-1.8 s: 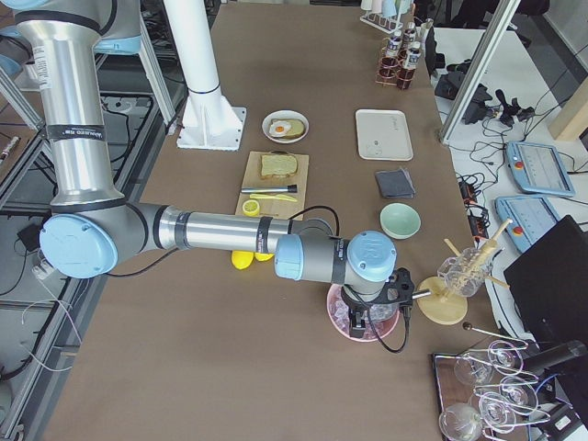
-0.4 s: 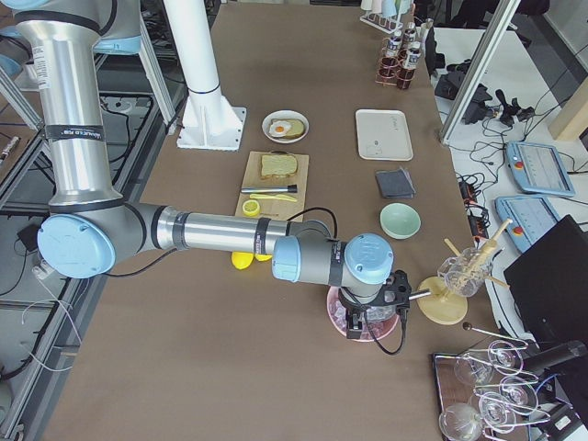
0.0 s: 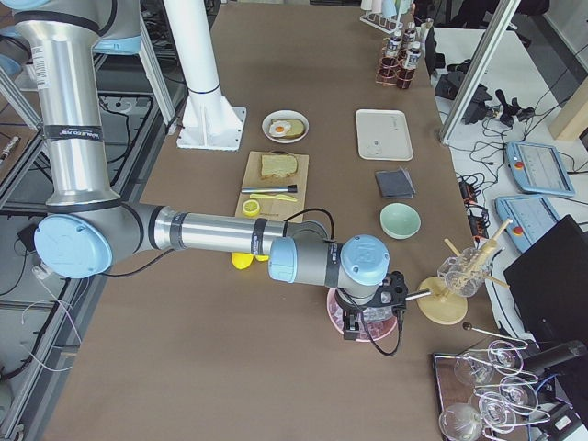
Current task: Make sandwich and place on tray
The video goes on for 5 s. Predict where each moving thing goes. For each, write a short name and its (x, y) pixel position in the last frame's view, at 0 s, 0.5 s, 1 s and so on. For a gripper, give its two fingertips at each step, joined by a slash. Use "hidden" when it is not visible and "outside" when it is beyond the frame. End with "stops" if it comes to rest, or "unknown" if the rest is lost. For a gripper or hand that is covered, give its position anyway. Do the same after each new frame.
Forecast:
robot's left gripper: outside outside outside outside outside outside outside outside (343, 0)/(342, 6) (348, 11)/(346, 15) (353, 20)/(353, 23)
robot's right gripper: (347, 294)/(347, 329) (346, 294)/(346, 329) (346, 293)/(347, 328) (346, 292)/(347, 327) (345, 292)/(345, 328) (346, 292)/(346, 327) (346, 292)/(346, 327) (350, 284)/(351, 318) (360, 263)/(365, 295) (365, 225)/(373, 254) (368, 185)/(372, 212)

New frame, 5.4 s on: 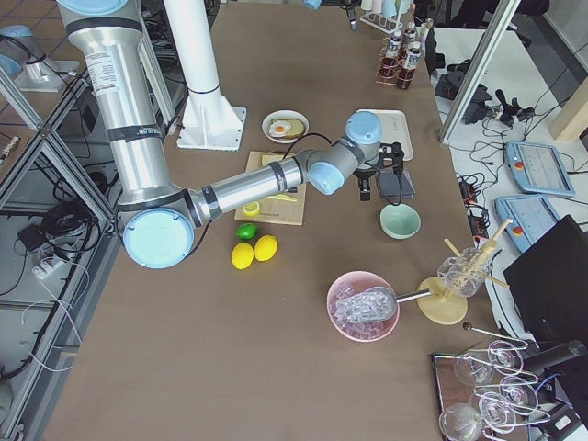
plain bread slice: (278, 165) (278, 165) (278, 165) (278, 165) (278, 165) (278, 165) (278, 165) (278, 165) (281, 160) (286, 148) (291, 132)
robot's left gripper: (352, 27)/(352, 30) (342, 35)/(343, 39) (335, 48)/(336, 53) (332, 52)/(333, 56) stops
robot's right gripper: (359, 163)/(359, 188) (335, 144)/(334, 167) (313, 136)/(311, 157) (298, 148)/(296, 167) (289, 158)/(287, 174) (287, 164)/(285, 178) (284, 166)/(282, 178) (283, 169)/(282, 180) (284, 166)/(284, 168) (291, 150)/(290, 153) (292, 129)/(292, 131)

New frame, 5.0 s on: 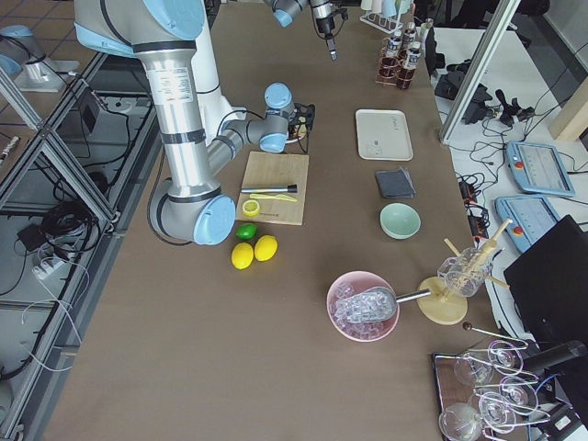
robot's left gripper: (333, 54)/(334, 59) (333, 54)/(334, 59) (333, 54)/(334, 59) (333, 55)/(334, 60) (333, 55)/(334, 60) (329, 66)/(331, 70) (312, 85)/(314, 89) (293, 101)/(293, 105) (284, 108)/(283, 112) (283, 113)/(283, 116) (284, 115)/(284, 116)
robot's right gripper: (294, 129)/(293, 132) (284, 120)/(284, 122) (285, 123)/(284, 125) (285, 127)/(285, 129) (287, 118)/(285, 133) (301, 113)/(297, 132) (321, 126)/(317, 146) (324, 135)/(319, 156) stops

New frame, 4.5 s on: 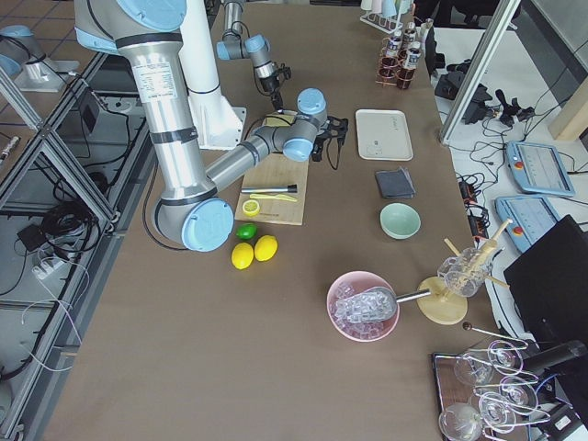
plain bread slice: (285, 124) (285, 124) (284, 123) (288, 119) (304, 115) (332, 114) (355, 118) (378, 121) (389, 124) (387, 127) (385, 129)
round white plate: (285, 127) (285, 127) (285, 126) (289, 122) (305, 118) (333, 116) (357, 119) (380, 122) (391, 125) (388, 128) (387, 130)
bread slice with fried egg: hidden hidden hidden hidden hidden (333, 118) (357, 121) (380, 124) (391, 127) (388, 130) (387, 132)
robot's left gripper: (283, 113)/(283, 116) (284, 115)/(284, 116) (286, 113)/(286, 113) (291, 108)/(291, 108) (304, 102)/(304, 103) (321, 106)/(322, 106) (353, 111)/(353, 111) (373, 112)/(374, 112) (373, 116)/(373, 116) (371, 117)/(372, 117) (371, 112)/(378, 112)

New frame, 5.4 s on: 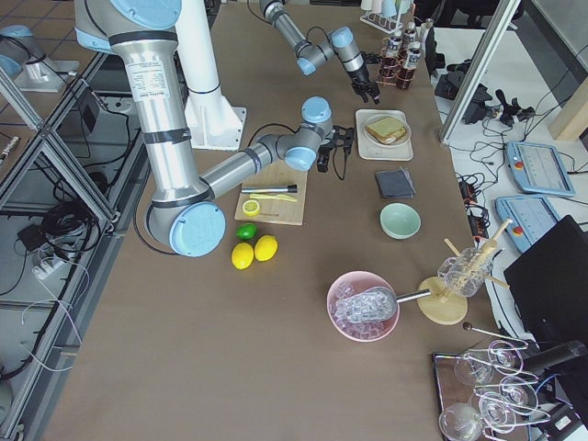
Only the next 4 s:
robot's left gripper: (368, 102)/(376, 103) (352, 70)/(360, 77) (347, 33)/(352, 45) outside/(354, 6) outside outside outside outside outside
robot's right gripper: (330, 148)/(325, 169) (340, 157)/(337, 179) (356, 189)/(357, 210) (360, 227)/(366, 252) (353, 260)/(356, 293) (344, 277)/(346, 312) stops

